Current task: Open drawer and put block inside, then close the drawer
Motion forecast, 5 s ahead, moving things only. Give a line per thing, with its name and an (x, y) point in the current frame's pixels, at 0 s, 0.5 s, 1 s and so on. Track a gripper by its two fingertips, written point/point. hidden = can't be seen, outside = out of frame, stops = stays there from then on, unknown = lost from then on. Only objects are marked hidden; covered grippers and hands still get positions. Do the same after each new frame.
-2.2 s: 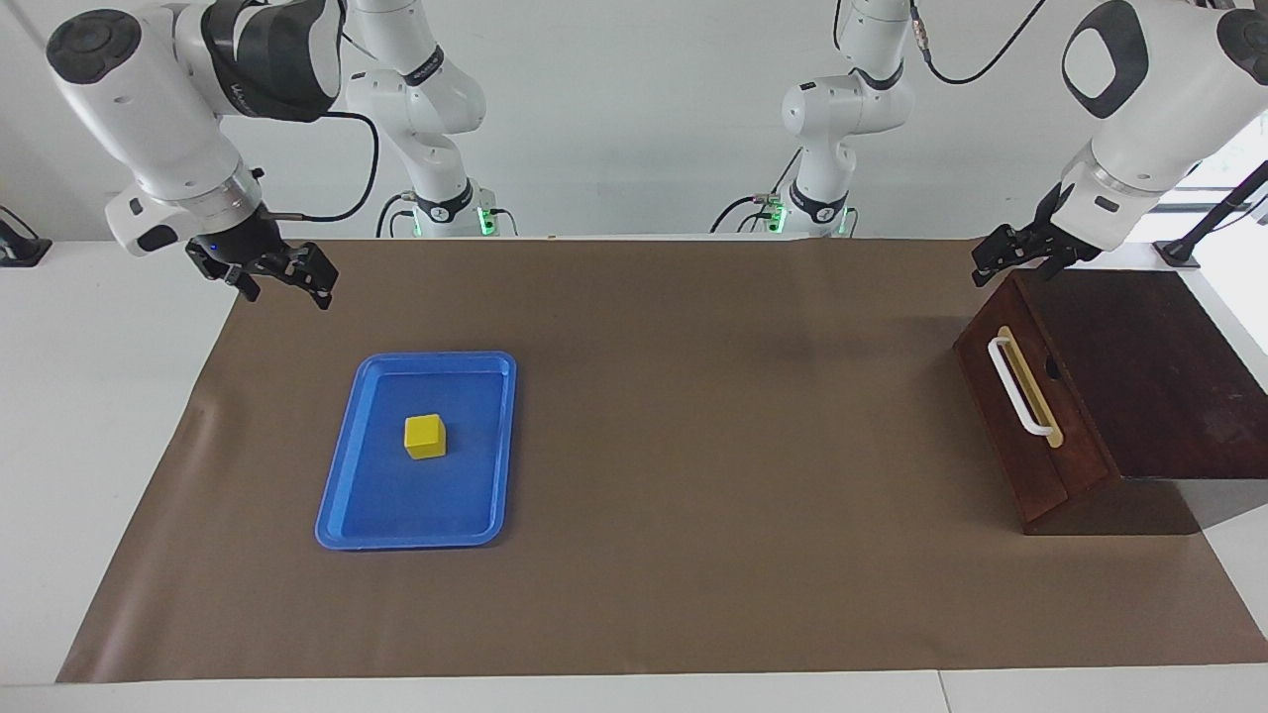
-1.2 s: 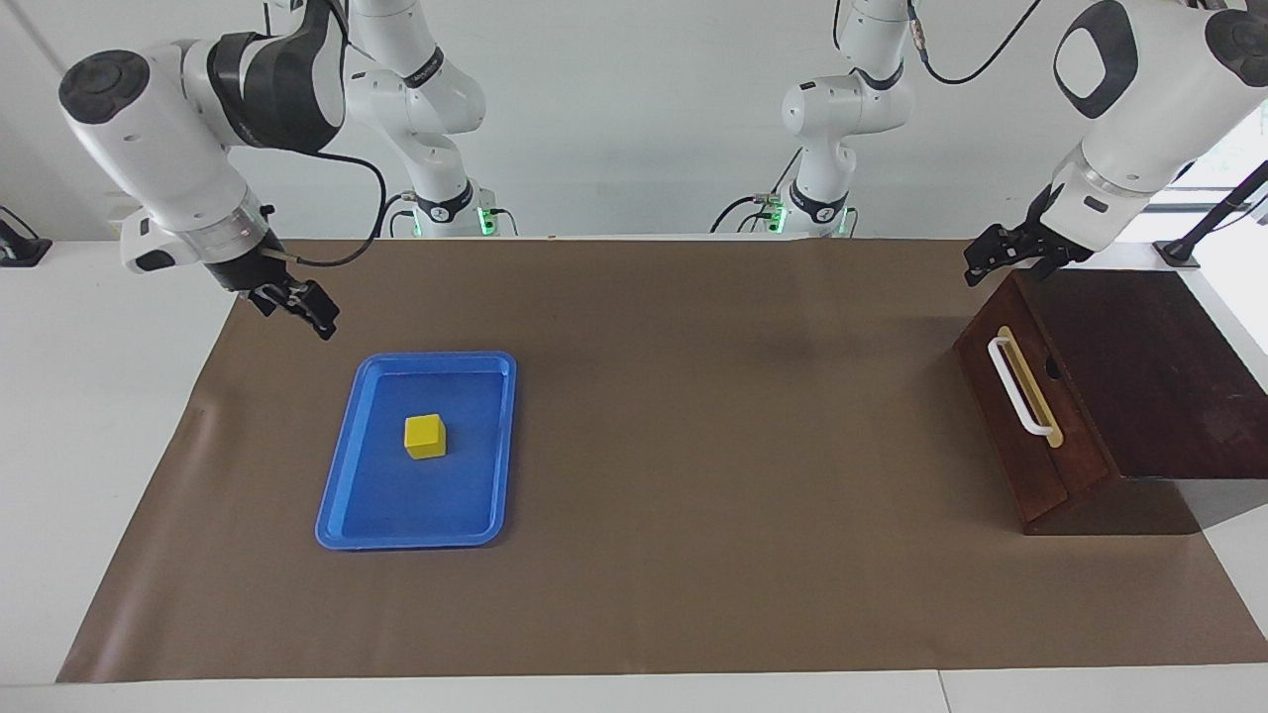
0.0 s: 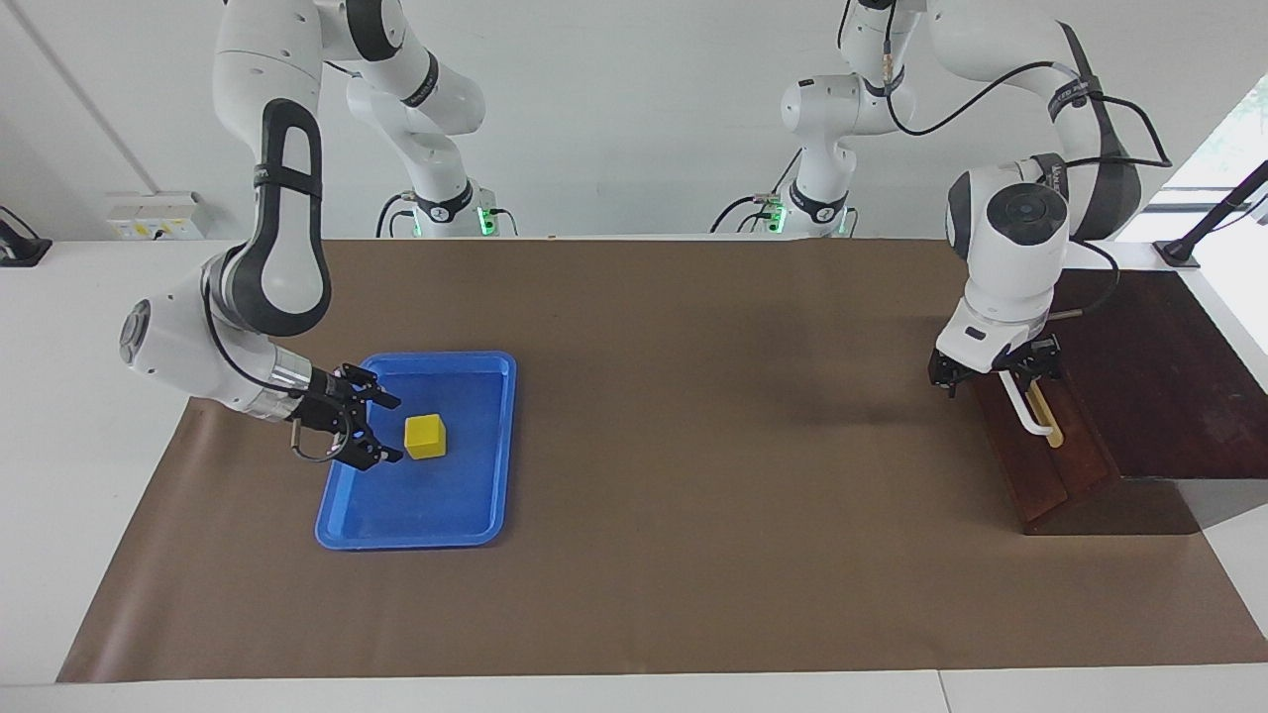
yellow block: (424, 436) (424, 436) (424, 436) (426, 432) (428, 428) (427, 430) (458, 443) (559, 436) (648, 411) (690, 400) (694, 397)
wooden drawer with white handle: (1096, 390) (1096, 390) (1091, 390) (1046, 391) (1008, 393) stops
robot's left gripper: (955, 393)/(1022, 386) (970, 401)/(1035, 392) (955, 407)/(1018, 400) (888, 413)/(950, 407) (861, 410)/(922, 404) (854, 407)/(915, 401) (862, 388)/(925, 377) (858, 371)/(901, 337) (808, 390)/(801, 337) (730, 410)/(718, 357) (714, 426)/(701, 376)
robot's right gripper: (397, 408)/(399, 457) (415, 402)/(420, 449) (419, 411)/(418, 457) (422, 413)/(419, 457) (425, 421)/(424, 450) (420, 427)/(420, 454) (443, 442)/(441, 472) (552, 435)/(554, 466) (647, 405)/(653, 434) (676, 398)/(682, 427) (682, 393)/(689, 421)

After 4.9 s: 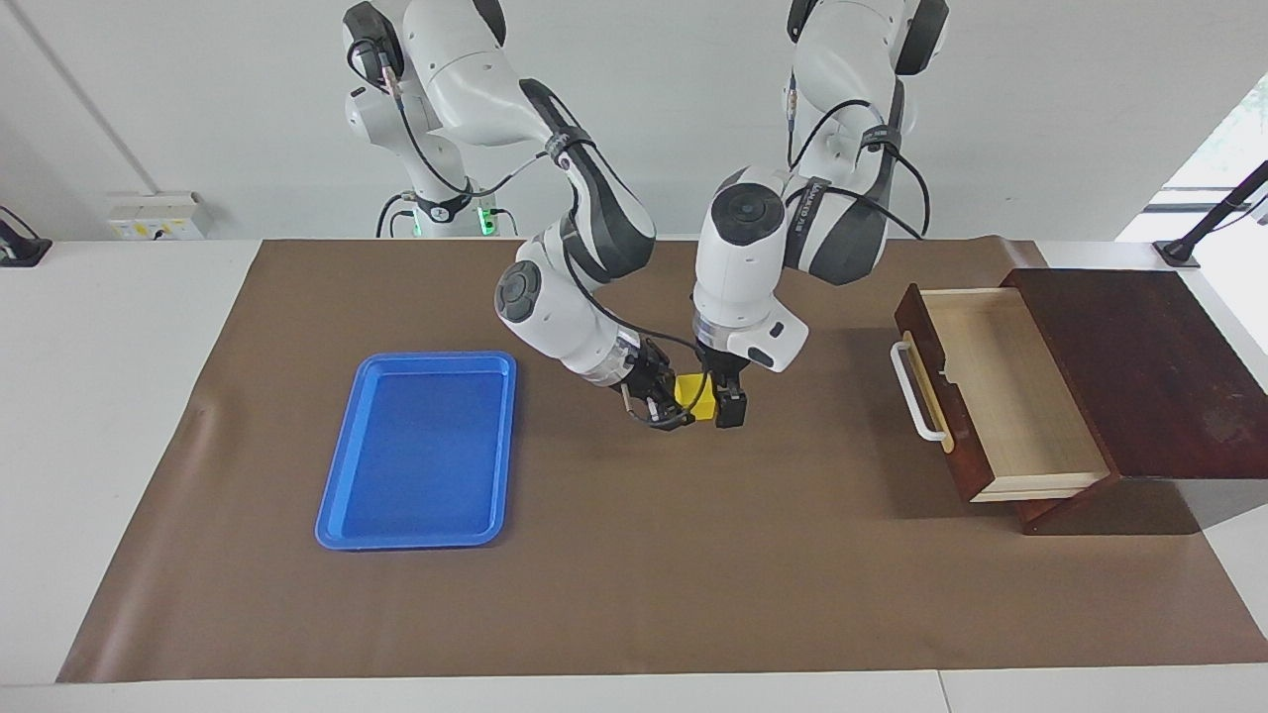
yellow block: (695, 396) (691, 398) (690, 400) (688, 402) (688, 403) (689, 404) (696, 400) (726, 383) (738, 384) (789, 358) (962, 339)
robot's left gripper: (724, 424)/(710, 373) (714, 428)/(701, 378) (713, 427)/(701, 378) (706, 418)/(699, 389) (705, 419)/(699, 390) (706, 420)/(699, 391) (710, 419)/(702, 390) (745, 397)/(738, 367) (756, 404)/(748, 373) (803, 378)/(797, 346) (989, 356)/(975, 323)
robot's right gripper: (681, 393)/(689, 422) (680, 395)/(687, 424) (679, 396)/(686, 424) (677, 399)/(683, 428) (676, 400)/(683, 428) (676, 396)/(683, 430) (660, 398)/(667, 442) (591, 405)/(593, 458) (483, 358)/(500, 405) (407, 303)/(445, 337) (364, 264)/(426, 280)

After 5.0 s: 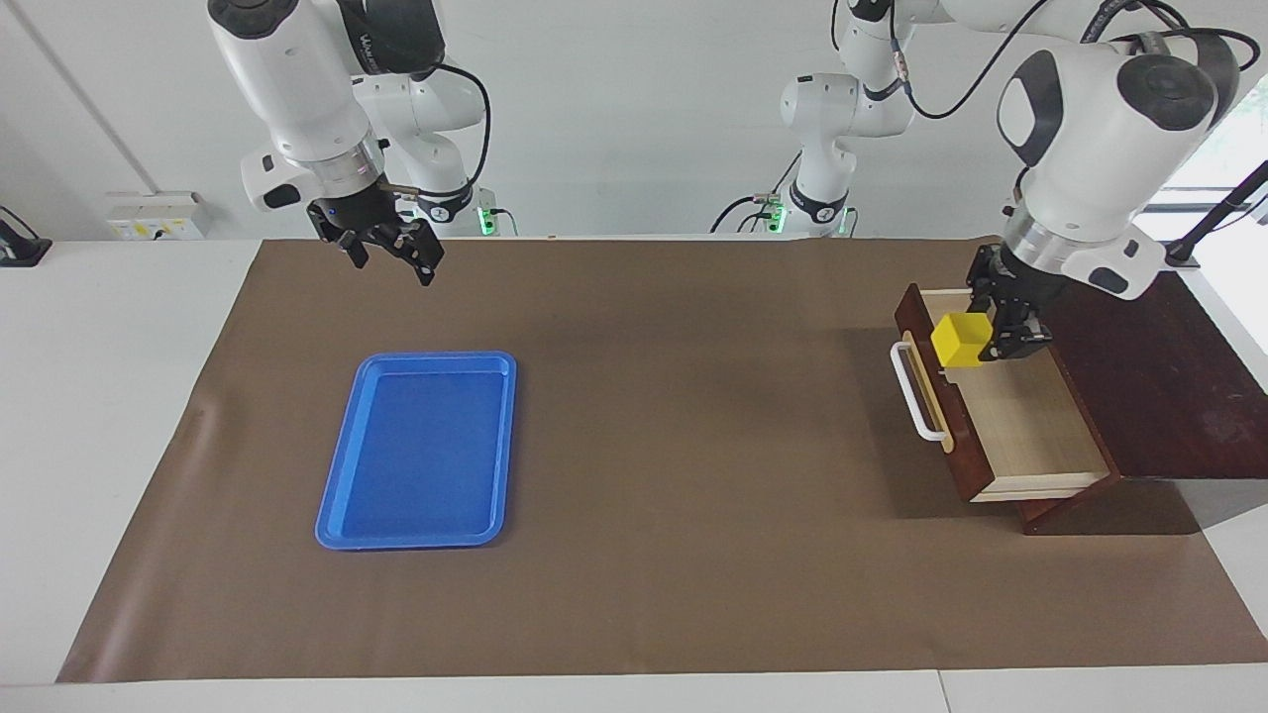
yellow block: (961, 339) (988, 371) (985, 382) (985, 380) (985, 380) (986, 380) (1000, 378) (1022, 376) hidden hidden hidden
wooden drawer with white handle: (999, 394) (999, 394) (999, 394) (999, 394) (999, 394) (999, 394) (1011, 392) (1052, 390) (1089, 390) stops
robot's left gripper: (986, 356)/(972, 323) (1013, 389)/(1001, 357) (1007, 399)/(995, 368) (1023, 395)/(1002, 344) (938, 390)/(923, 337) (921, 403)/(907, 351) (954, 406)/(936, 355) (1013, 404)/(991, 354) (1052, 400)/(1027, 351) (1054, 398)/(1032, 348) (1007, 336)/(1030, 294)

